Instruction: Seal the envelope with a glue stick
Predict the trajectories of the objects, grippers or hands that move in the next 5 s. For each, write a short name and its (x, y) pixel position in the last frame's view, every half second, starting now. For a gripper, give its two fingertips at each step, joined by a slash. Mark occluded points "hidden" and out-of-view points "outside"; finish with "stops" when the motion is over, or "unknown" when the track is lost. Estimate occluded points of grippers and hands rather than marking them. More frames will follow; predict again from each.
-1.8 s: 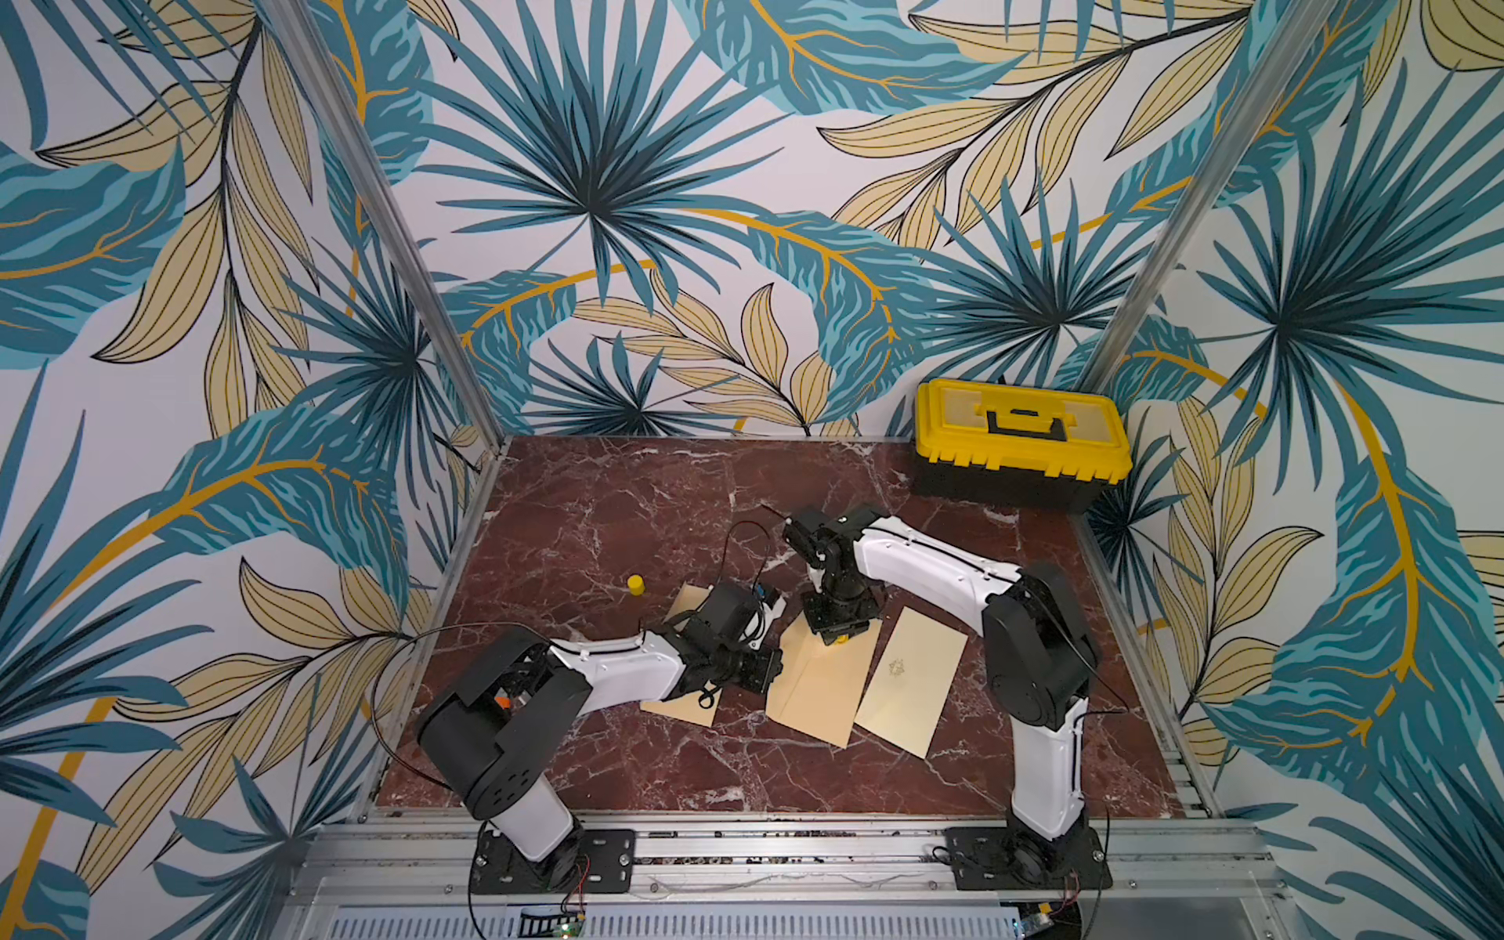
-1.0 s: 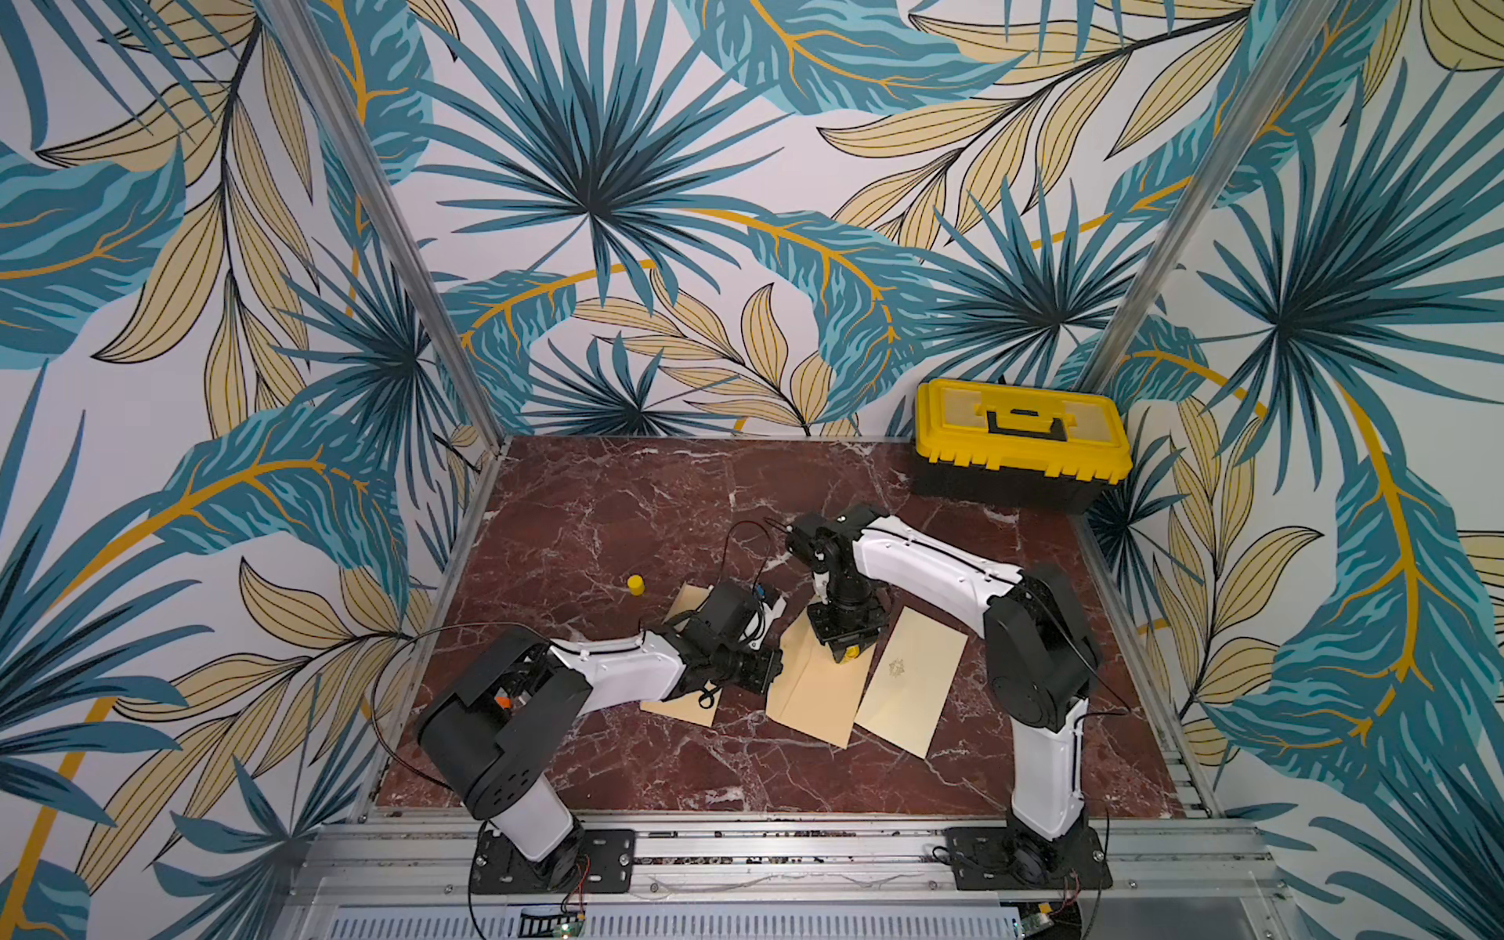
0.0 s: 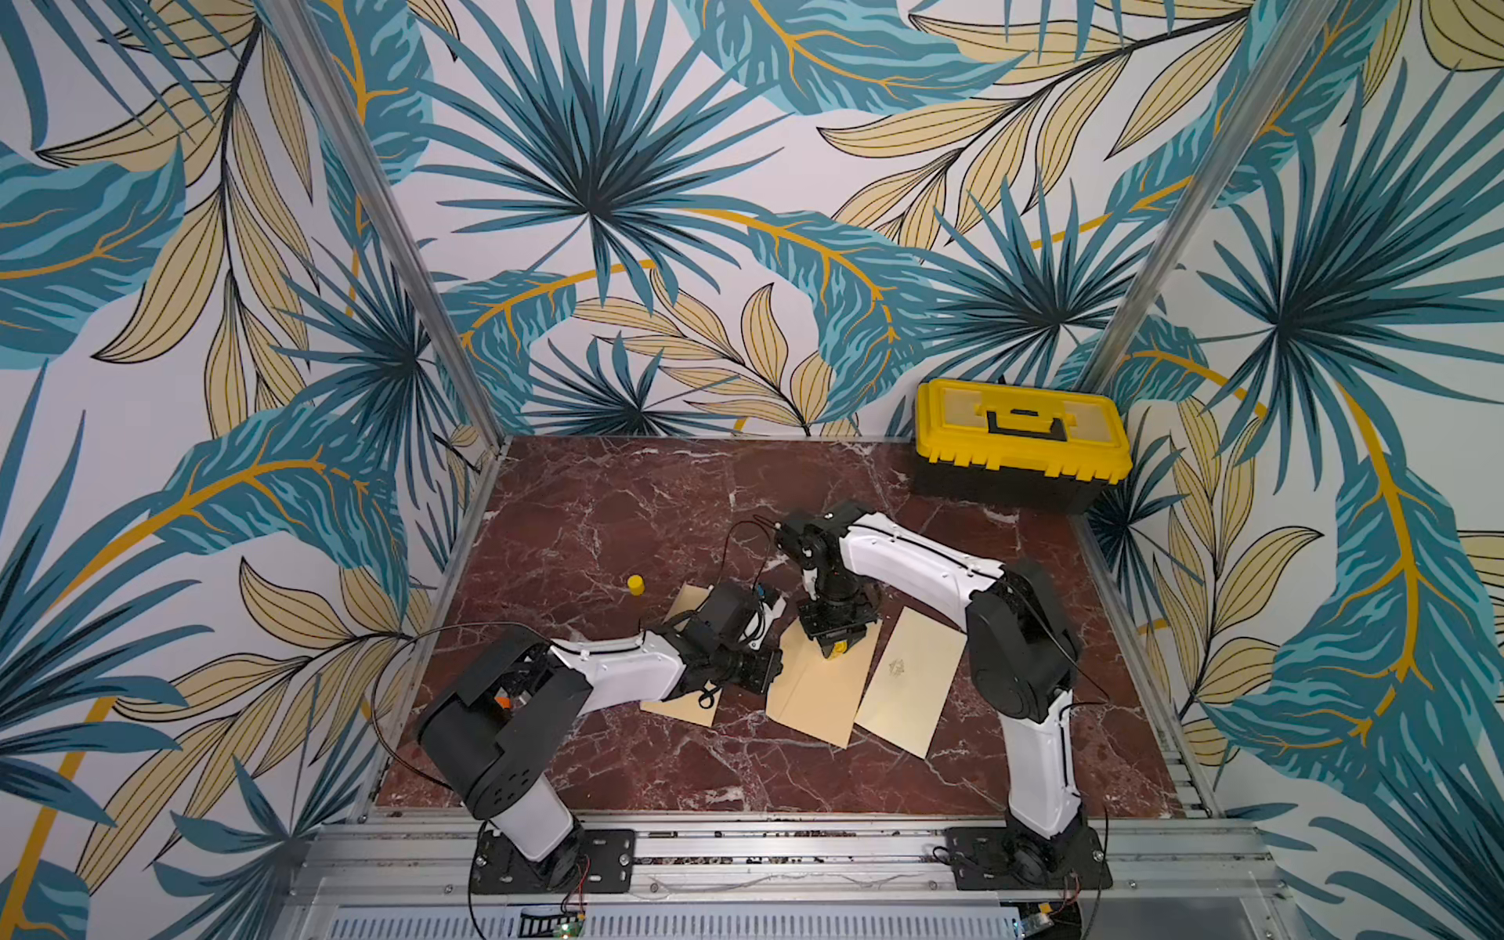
yellow glue stick: (834, 649) (832, 652) (832, 648) (836, 635) (852, 608) (867, 599) (881, 597) (890, 597) stops
robot's left gripper: (781, 670)/(781, 670) (781, 670)/(781, 670) (781, 671)/(781, 671) (781, 671)/(781, 671) (772, 670)/(776, 671) (762, 641)/(776, 647) (767, 639)/(778, 644) (798, 660)/(809, 665) (813, 676)/(821, 679) (811, 664)/(823, 668) (830, 664)/(831, 665)
robot's right gripper: (827, 653)/(841, 650) (817, 660)/(831, 657) (838, 663)/(852, 658) (819, 646)/(833, 643) (841, 606)/(856, 606) (859, 608)/(874, 608) (872, 606)/(887, 607) (880, 607)/(895, 608) stops

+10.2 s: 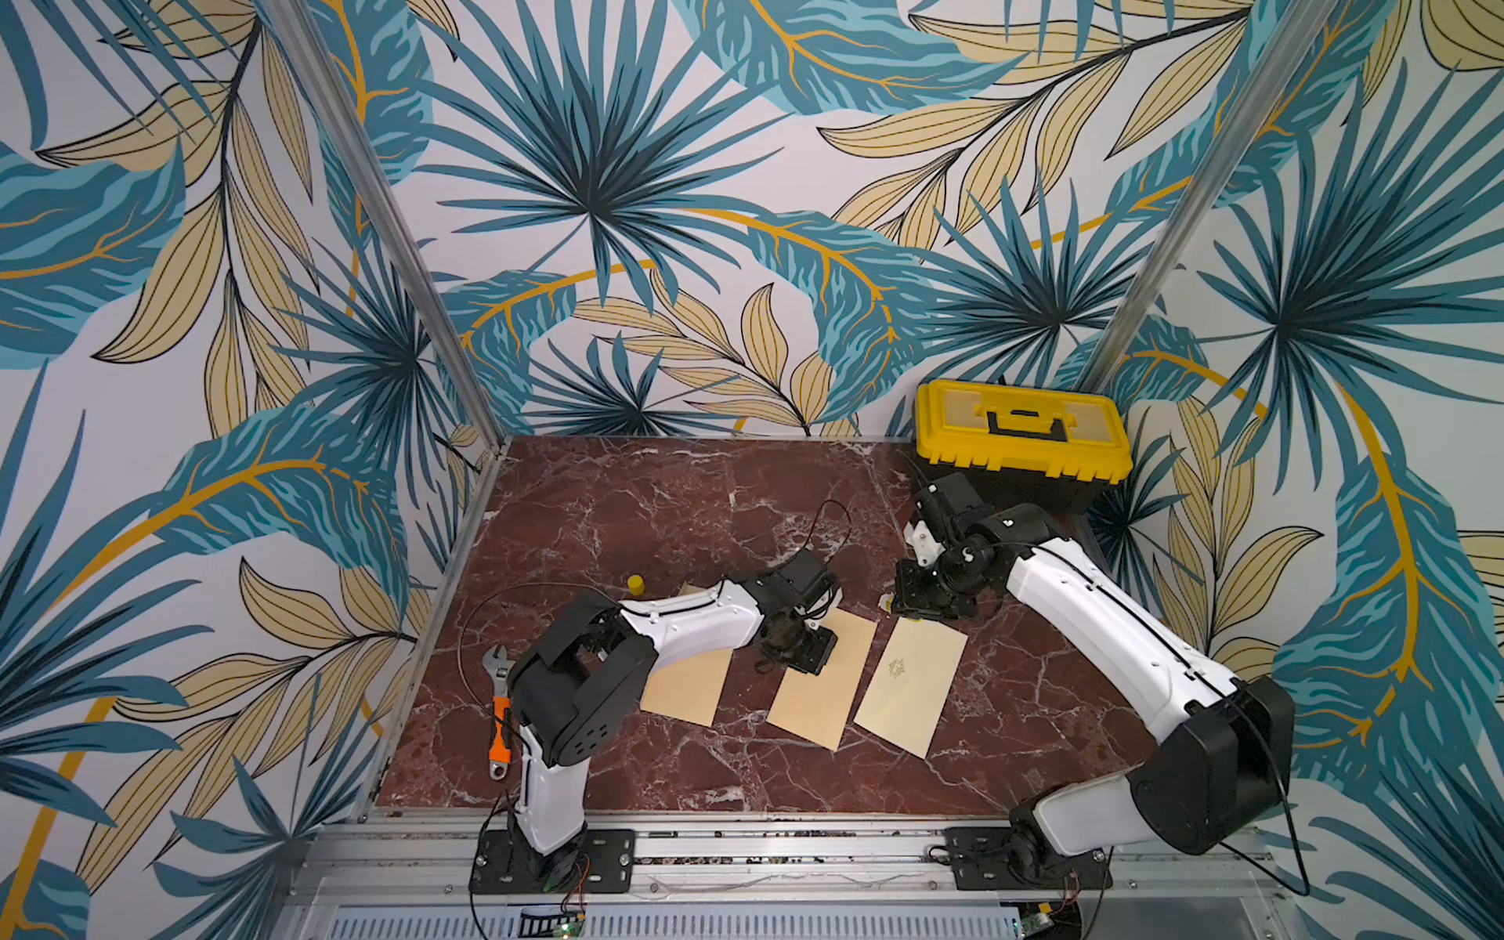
yellow glue stick: (900, 599) (900, 599) (900, 597) (900, 596) (896, 593) (893, 592) (893, 591) (868, 599) (831, 611) (812, 611) (796, 619)
plain tan envelope: (693, 656) (693, 656) (693, 656) (693, 656) (693, 656) (693, 656) (696, 656) (724, 660) (761, 665) stops
robot's left gripper: (820, 663)/(821, 663) (808, 678)/(809, 679) (822, 679)/(822, 679) (804, 645)/(807, 645) (678, 582)/(689, 583) (650, 624)/(665, 624) (662, 625)/(667, 624) (711, 631)/(712, 632) (733, 628)/(745, 628) (763, 582)/(782, 604) (783, 604)/(796, 639)
robot's right gripper: (894, 609)/(909, 611) (894, 608)/(909, 610) (894, 607)/(909, 608) (895, 605)/(910, 606) (888, 598)/(903, 600) (886, 599)/(901, 601) (886, 599)/(901, 601) (871, 602)/(886, 603) (821, 615)/(835, 616) (801, 614)/(814, 616) (792, 618)/(805, 621)

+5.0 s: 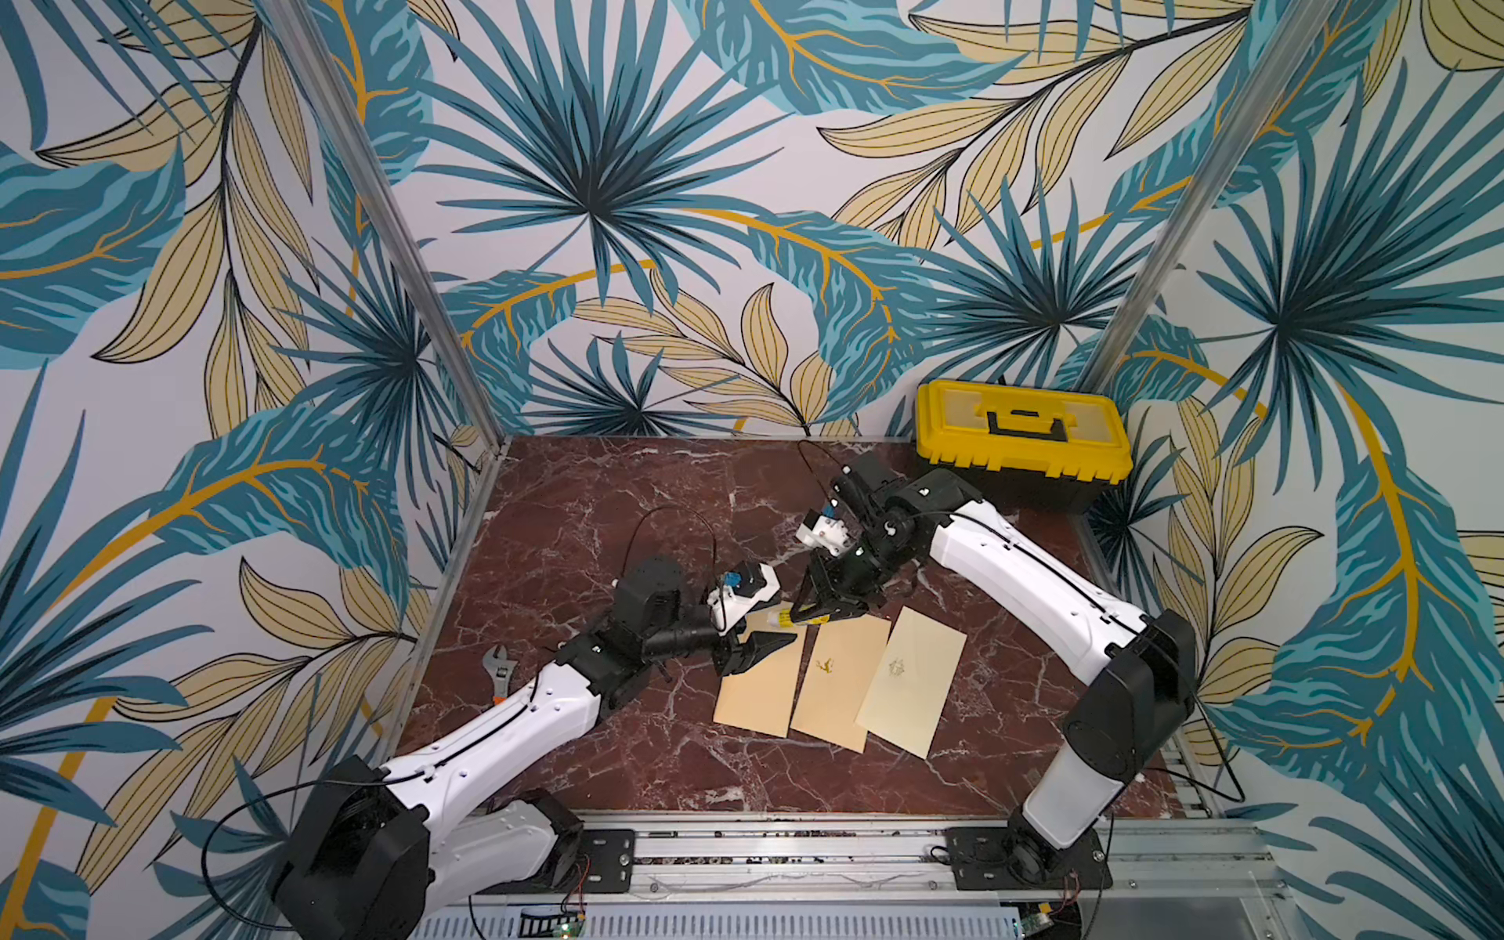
robot's left gripper: (781, 602)/(795, 637) (792, 613)/(802, 644) (794, 624)/(799, 640) (795, 612)/(802, 628) (805, 608)/(812, 624) (806, 609)/(813, 625) (806, 609)/(813, 625) (806, 607)/(813, 623) (792, 586)/(814, 621) (716, 625)/(745, 636) (712, 676)/(729, 678)
robot's right gripper: (793, 618)/(805, 620) (786, 630)/(798, 632) (787, 629)/(800, 631) (782, 609)/(797, 610) (786, 597)/(805, 597) (788, 600)/(807, 601) (792, 605)/(810, 607) (800, 610)/(813, 611) (807, 605)/(821, 606) (808, 589)/(824, 589) (775, 613)/(791, 610)

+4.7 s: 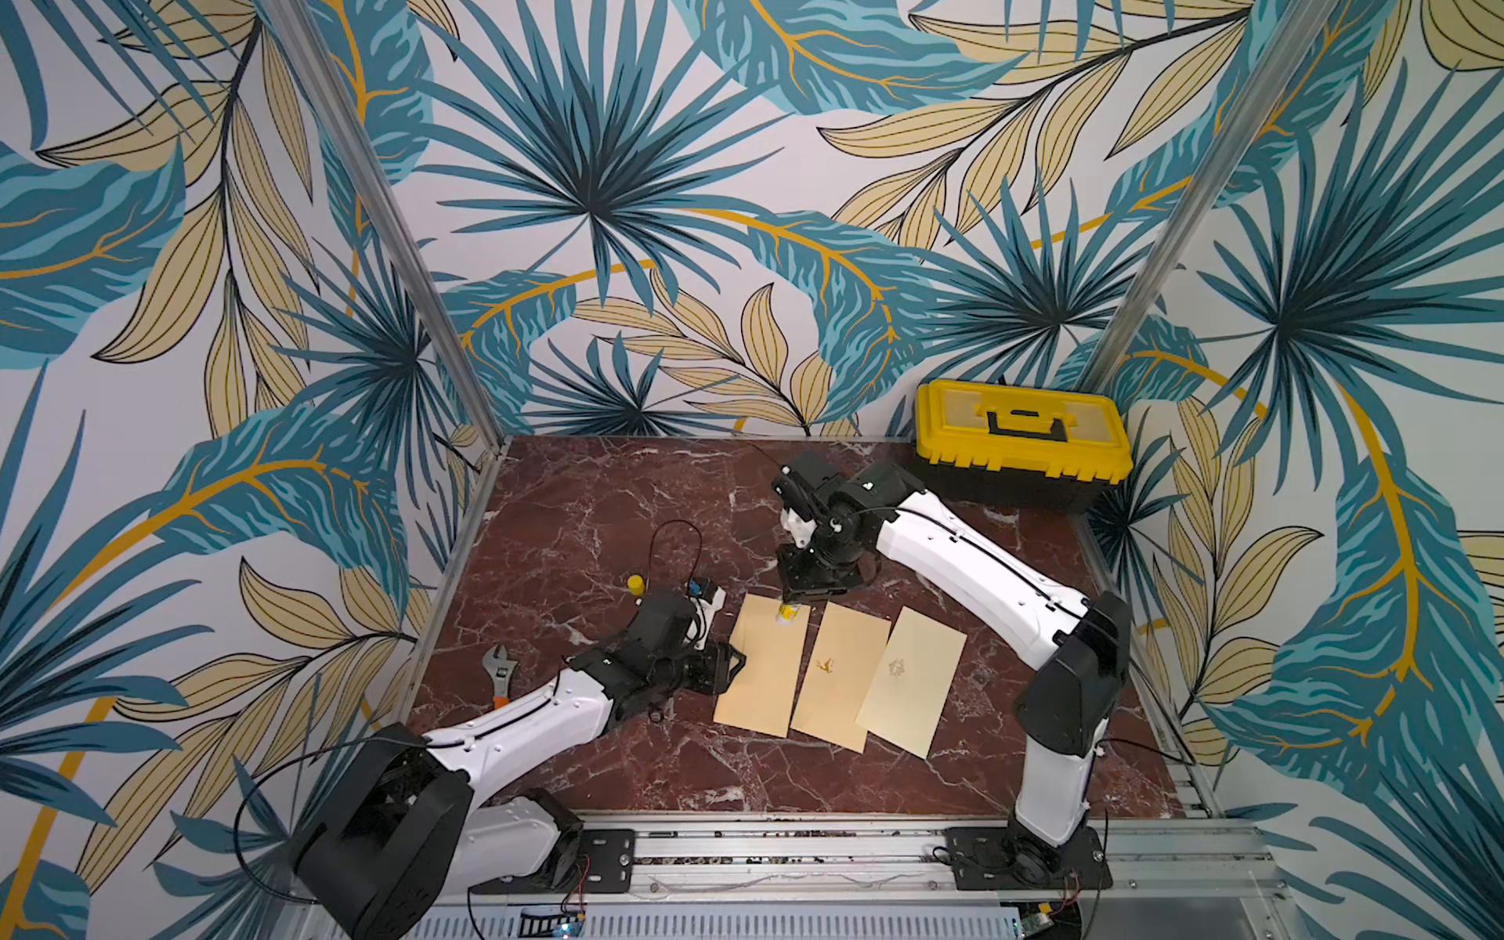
yellow glue stick: (790, 606) (774, 616) (758, 626) (754, 634) (758, 640) (757, 645) (755, 639) (752, 629) (759, 636) (767, 647) (774, 654)
robot's left gripper: (718, 654)/(743, 660) (716, 677)/(725, 678) stops
robot's right gripper: (787, 599)/(802, 598) (766, 620)/(781, 617) (746, 634)/(761, 630) (750, 637)/(764, 634) (750, 641)/(764, 637) (755, 654)/(770, 649) (753, 643)/(767, 638) (749, 630)/(763, 626) (761, 658)/(775, 653) stops

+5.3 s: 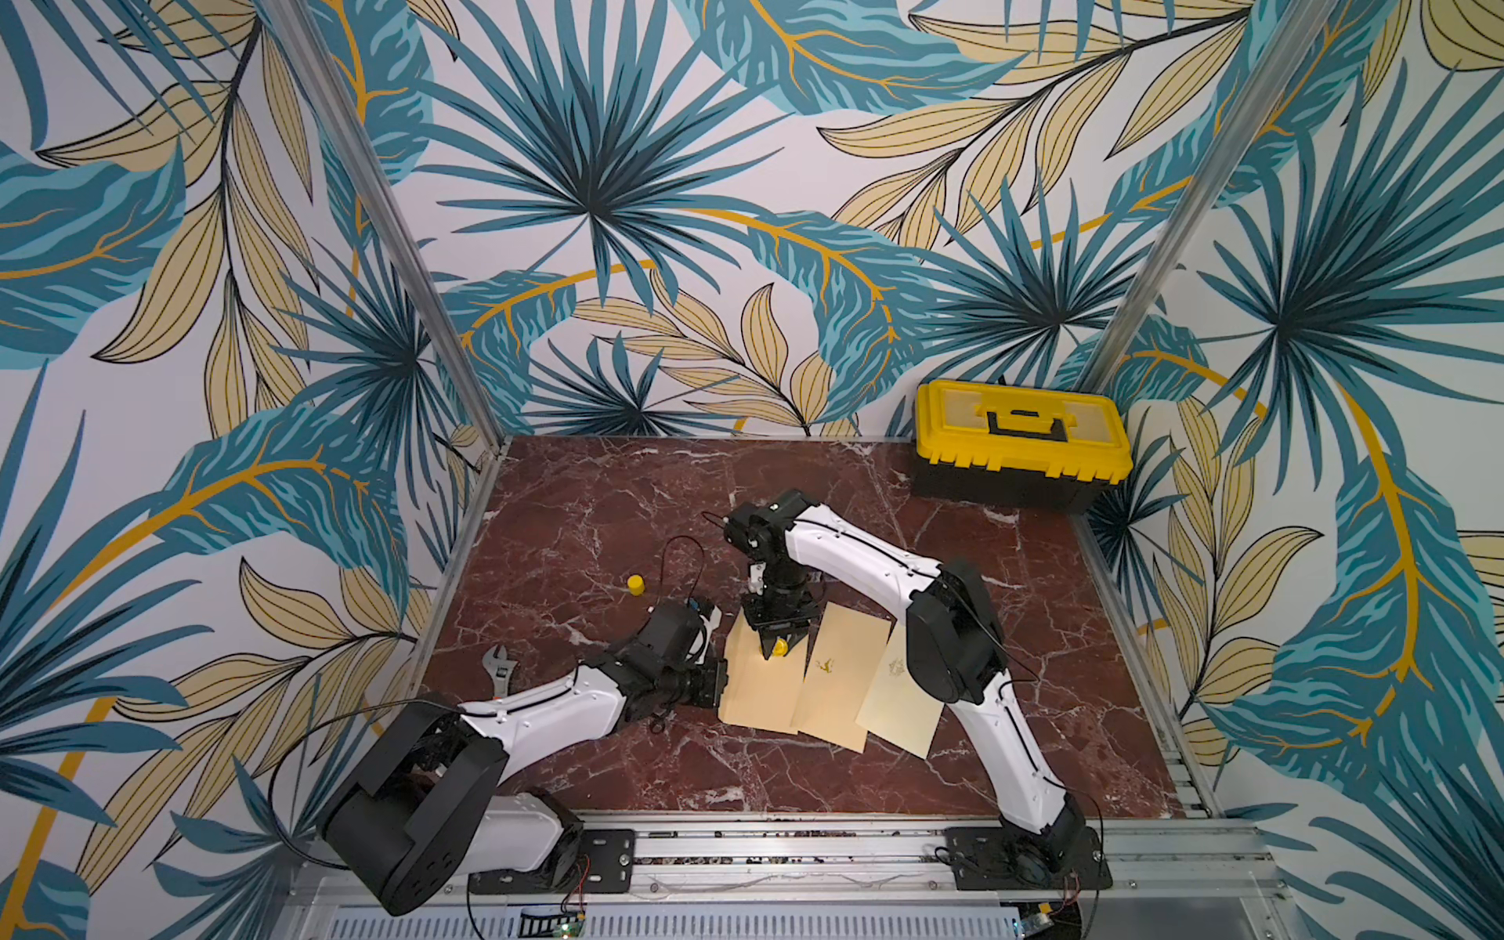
yellow glue stick: (778, 649) (778, 656) (778, 672) (782, 653) (790, 643) (758, 572) (746, 524) (736, 507) (726, 507) (722, 470) (714, 449)
robot's left gripper: (726, 681)/(726, 681) (728, 682)/(728, 682) (728, 682)/(728, 682) (727, 682)/(727, 682) (712, 679)/(732, 682) (726, 606)/(751, 597) (728, 520)/(740, 500) (730, 515)/(742, 498) (732, 508)/(738, 500) (731, 464)/(734, 454) (722, 446)/(723, 436)
robot's right gripper: (767, 655)/(782, 653) (763, 661)/(778, 660) (763, 673)/(777, 673) (771, 653)/(785, 650) (780, 655)/(794, 652) (757, 587)/(770, 584) (736, 535)/(746, 529) (726, 527)/(736, 518) (727, 531)/(737, 521) (719, 478)/(734, 462) (711, 456)/(722, 445)

